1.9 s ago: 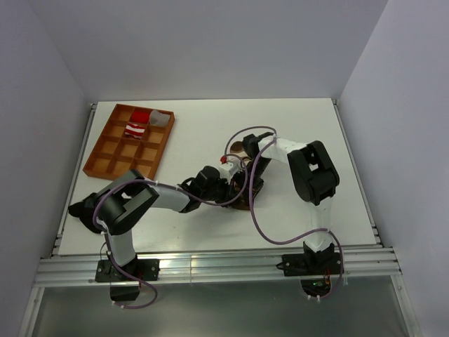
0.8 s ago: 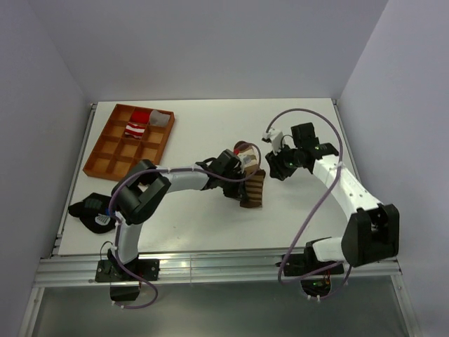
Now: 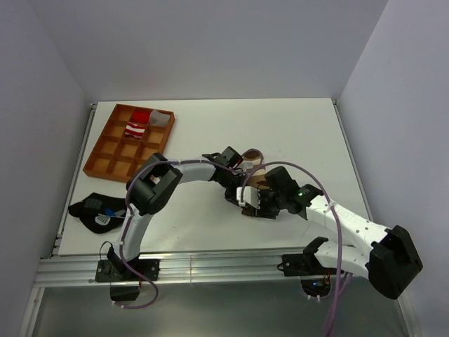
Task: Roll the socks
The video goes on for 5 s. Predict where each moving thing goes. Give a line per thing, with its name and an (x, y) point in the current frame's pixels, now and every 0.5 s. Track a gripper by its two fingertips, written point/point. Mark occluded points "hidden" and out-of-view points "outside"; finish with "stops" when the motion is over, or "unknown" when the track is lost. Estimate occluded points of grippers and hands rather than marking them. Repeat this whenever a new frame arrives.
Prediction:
robot's left gripper: (248, 210)/(248, 210) (248, 212)/(248, 212) (248, 212)/(248, 212) (240, 210)/(244, 208) (230, 198)/(234, 196) (239, 194)/(244, 194) (246, 193)/(251, 195) (247, 200)/(251, 202) (254, 199)/(254, 199) (252, 197)/(252, 197) (248, 200)/(248, 200)
robot's right gripper: (258, 213)/(258, 202) (254, 223)/(252, 212) (254, 216)/(253, 214) (255, 215)/(255, 214) (256, 210)/(256, 209) (256, 208)/(256, 208) (256, 208)/(256, 208) (256, 207)/(257, 207) (259, 206)/(261, 204) (266, 189)/(271, 183) (269, 200)/(272, 191)

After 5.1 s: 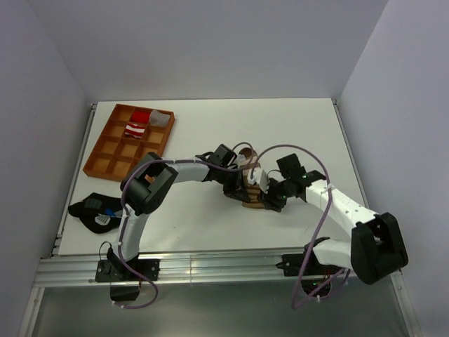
brown striped sock: (253, 179) (253, 181) (253, 182) (253, 182) (252, 182) (256, 182) (260, 183) stops
robot's left gripper: (249, 202)/(249, 202) (249, 205)/(249, 205) (249, 205)/(249, 205) (247, 206)/(248, 205) (240, 204)/(243, 202) (237, 192)/(241, 190) (247, 189)/(253, 191) (256, 198)/(261, 201) (258, 199)/(262, 202) stops
robot's right gripper: (265, 208)/(267, 197) (258, 210)/(259, 199) (256, 214)/(256, 204) (256, 208)/(256, 207) (258, 208)/(258, 207) (262, 207)/(262, 206) (266, 207)/(266, 207) (266, 207)/(267, 207) (267, 208)/(267, 207) (267, 207)/(268, 207) (270, 200)/(275, 196)

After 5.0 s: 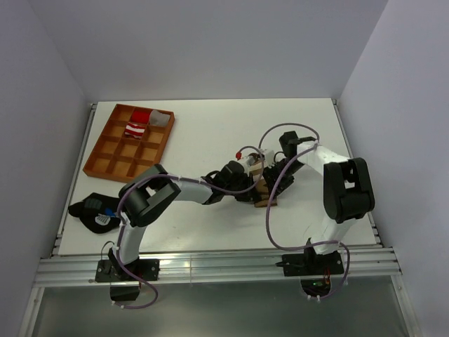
brown striped sock: (263, 181) (258, 184) (245, 190) (244, 192) (244, 193) (244, 193) (242, 193) (247, 196) (249, 195) stops
robot's left gripper: (260, 199)/(260, 199) (253, 201)/(253, 201) (239, 208)/(239, 208) (238, 210)/(238, 210) (238, 211)/(238, 211) (238, 212)/(238, 212) (235, 213)/(237, 212) (236, 207)/(237, 206) (235, 200)/(240, 199) (243, 202)/(249, 205) (246, 206)/(252, 209)
robot's right gripper: (271, 198)/(276, 194) (275, 193)/(282, 187) (274, 191)/(279, 184) (259, 217)/(260, 206) (250, 221)/(249, 211) (246, 220)/(245, 214) (247, 217)/(247, 216) (254, 217)/(254, 216) (255, 214)/(255, 213) stops

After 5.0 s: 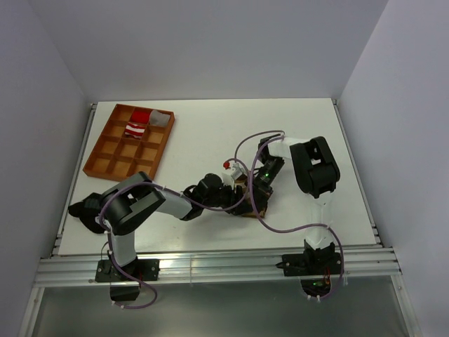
robot's left gripper: (247, 206)/(252, 209) (251, 208)/(251, 208) (254, 203)/(254, 203) (249, 209)/(249, 209) (247, 209)/(247, 209) (247, 209)/(247, 209) (243, 210)/(246, 209) (237, 206)/(240, 204) (232, 196)/(237, 196) (238, 198)/(244, 202) (244, 203)/(250, 207)
robot's right gripper: (256, 212)/(257, 212) (259, 212)/(259, 212) (266, 203)/(271, 198) (270, 189)/(275, 182) (262, 218)/(264, 206) (256, 220)/(257, 208) (255, 215)/(256, 212) stops

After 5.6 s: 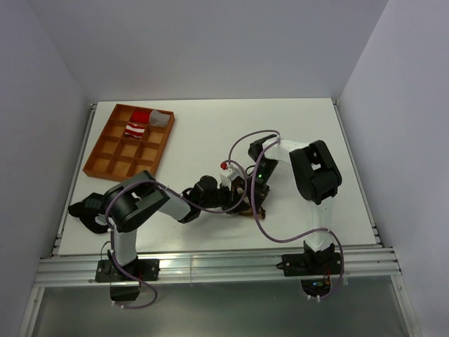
robot's right gripper: (253, 212)/(254, 212) (253, 191)/(257, 186) (249, 180)/(256, 175) (245, 179)/(251, 173) (248, 183)/(249, 182) (256, 177)/(256, 177) (256, 177)/(257, 176) (259, 171)/(265, 164) (270, 194)/(273, 183) (261, 219)/(260, 205) (257, 223)/(256, 210)

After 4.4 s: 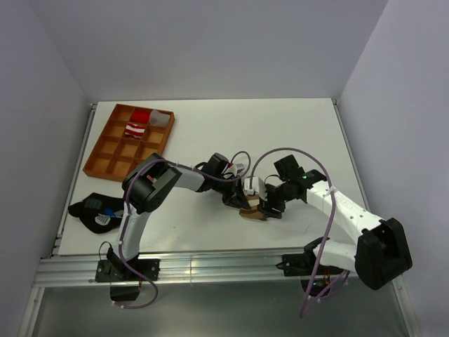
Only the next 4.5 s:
robot's left gripper: (249, 210)/(249, 210) (249, 211)/(249, 211) (248, 211)/(248, 211) (239, 204)/(244, 203) (224, 202)/(228, 201) (232, 196)/(239, 199) (242, 195)/(248, 199) (242, 198)/(247, 202) (245, 201)/(245, 201) (244, 207)/(244, 207)
robot's right gripper: (262, 216)/(262, 202) (258, 223)/(256, 209) (255, 216)/(254, 212) (251, 214)/(252, 210) (253, 209)/(253, 207) (252, 204)/(253, 203) (252, 204)/(253, 203) (252, 203)/(253, 202) (252, 199)/(254, 197) (264, 197)/(266, 190)

